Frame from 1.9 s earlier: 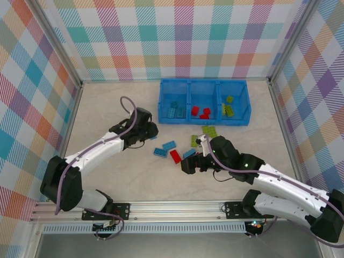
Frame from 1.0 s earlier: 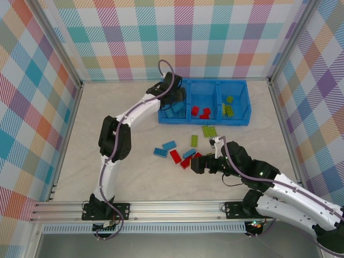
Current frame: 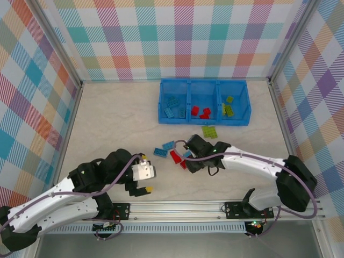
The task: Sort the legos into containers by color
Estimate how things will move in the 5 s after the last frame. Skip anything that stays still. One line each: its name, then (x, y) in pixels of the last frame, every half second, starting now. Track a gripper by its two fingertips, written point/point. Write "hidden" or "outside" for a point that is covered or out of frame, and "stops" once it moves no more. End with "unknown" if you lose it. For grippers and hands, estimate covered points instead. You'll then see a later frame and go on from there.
red lego brick: hidden hidden hidden (200, 159) (200, 159) (200, 159) (200, 159) (201, 158) hidden hidden (202, 108)
robot's left gripper: (148, 163)/(151, 186) (151, 167)/(150, 191) (151, 167)/(150, 191) (146, 151)/(154, 174) (142, 144)/(155, 165) (148, 151)/(156, 173) (150, 153)/(156, 176) (149, 153)/(156, 175) stops
robot's right gripper: (190, 164)/(201, 156) (195, 165)/(200, 161) (196, 163)/(199, 160) (206, 124)/(209, 123) (199, 102)/(209, 99) (198, 134)/(209, 131) (197, 161)/(208, 156) (197, 160)/(205, 153) (197, 159)/(202, 155) (200, 115)/(206, 114) (196, 100)/(207, 99)

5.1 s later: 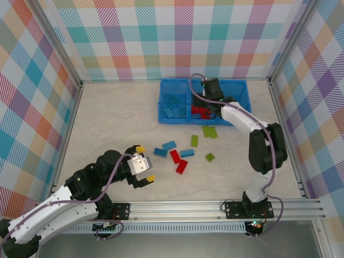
blue lego brick: (160, 153) (160, 153) (160, 153) (160, 153) (160, 154) (160, 156) (160, 157) hidden hidden hidden (180, 105)
robot's left gripper: (146, 152)/(154, 173) (148, 140)/(164, 152) (139, 154)/(152, 147) (149, 153)/(160, 144) (152, 156)/(158, 150) (147, 158)/(158, 149) (146, 151)/(165, 149) (150, 154)/(167, 154) (151, 157)/(163, 156) (161, 108)/(173, 105) (166, 95)/(180, 94)
robot's right gripper: (196, 99)/(208, 98) (184, 133)/(197, 127) (182, 170)/(194, 160) (183, 169)/(197, 159) (186, 169)/(200, 159) (183, 169)/(197, 161) (182, 169)/(197, 161) (182, 169)/(196, 161) (182, 170)/(196, 162) (184, 158)/(200, 150) (187, 158)/(203, 151)

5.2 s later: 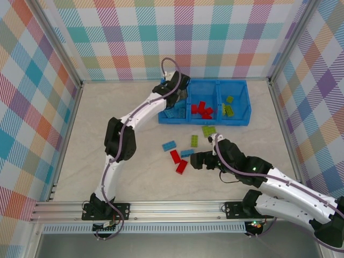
robot's left gripper: (167, 93)/(181, 91) (165, 113)/(181, 122) (161, 157)/(162, 179) (161, 161)/(160, 183) (158, 157)/(159, 181) (157, 148)/(163, 172) (157, 149)/(162, 173) (157, 157)/(157, 181) (157, 161)/(156, 185) (157, 162)/(155, 186) (156, 149)/(161, 173)
robot's right gripper: (192, 156)/(210, 153) (209, 155)/(229, 161) (204, 152)/(219, 162) (210, 157)/(214, 161) (227, 120)/(231, 123) (227, 99)/(235, 106) (200, 120)/(209, 122) (176, 171)/(190, 169) (173, 167)/(187, 165) (182, 166)/(189, 165) (196, 124)/(202, 124)

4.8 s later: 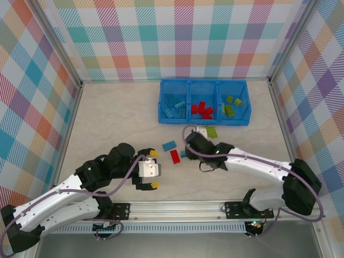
blue lego brick: (187, 153) (187, 153) (187, 153) (187, 153) hidden (188, 153) hidden hidden hidden (169, 99) (169, 99)
robot's left gripper: (158, 157)/(159, 181) (154, 144)/(161, 167) (153, 143)/(162, 164) (166, 141)/(176, 161) (184, 148)/(188, 167) (189, 150)/(190, 157) (189, 151)/(190, 154) (178, 101)/(180, 103) (173, 84)/(182, 88) (170, 104)/(181, 113) (151, 151)/(158, 174)
robot's right gripper: (189, 148)/(195, 148) (197, 102)/(202, 102) (195, 102)/(209, 103) (200, 145)/(212, 145) (205, 155)/(217, 156) (205, 155)/(217, 156) (205, 155)/(217, 156) (205, 153)/(217, 155) (206, 154)/(218, 156) (201, 154)/(215, 157) (189, 141)/(206, 142)

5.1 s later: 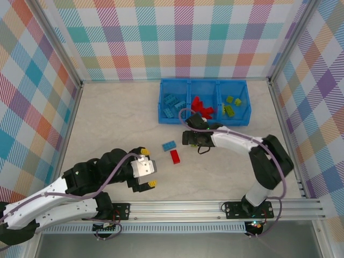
green lego brick: (194, 141) hidden hidden hidden (233, 107) stops
robot's left gripper: (150, 155)/(156, 179) (154, 163)/(156, 187) (154, 163)/(156, 187) (148, 154)/(155, 178) (148, 154)/(156, 177) (149, 152)/(157, 175) (150, 153)/(158, 175) (150, 153)/(157, 175) (150, 153)/(158, 175) (152, 158)/(157, 182) (152, 159)/(156, 183)
robot's right gripper: (187, 139)/(203, 140) (191, 142)/(199, 142) (196, 140)/(201, 140) (230, 100)/(235, 101) (227, 97)/(239, 101) (207, 132)/(217, 134) (198, 132)/(208, 132) (194, 135)/(204, 135) (193, 135)/(206, 135) (197, 141)/(204, 141) (205, 126)/(210, 127)

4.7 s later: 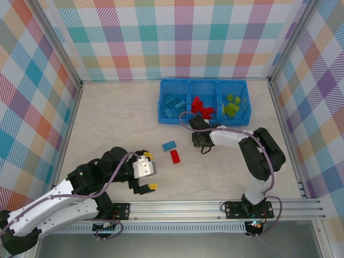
red lego brick: (175, 156) (175, 156) (175, 156) (175, 156) hidden hidden hidden hidden hidden hidden (199, 97)
robot's left gripper: (153, 159)/(157, 183) (151, 157)/(156, 181) (150, 154)/(158, 176) (151, 154)/(158, 176) (152, 157)/(157, 179) (152, 157)/(157, 180) (152, 155)/(158, 178) (148, 149)/(158, 170) (148, 150)/(159, 169) (155, 140)/(172, 152) (161, 137)/(175, 147)
robot's right gripper: (198, 141)/(203, 141) (222, 103)/(227, 104) (226, 93)/(238, 97) (195, 127)/(208, 126) (172, 163)/(185, 157) (173, 159)/(179, 157) (189, 135)/(195, 134) (202, 100)/(210, 100) (200, 103)/(209, 104) (192, 156)/(200, 152) (190, 172)/(199, 168)

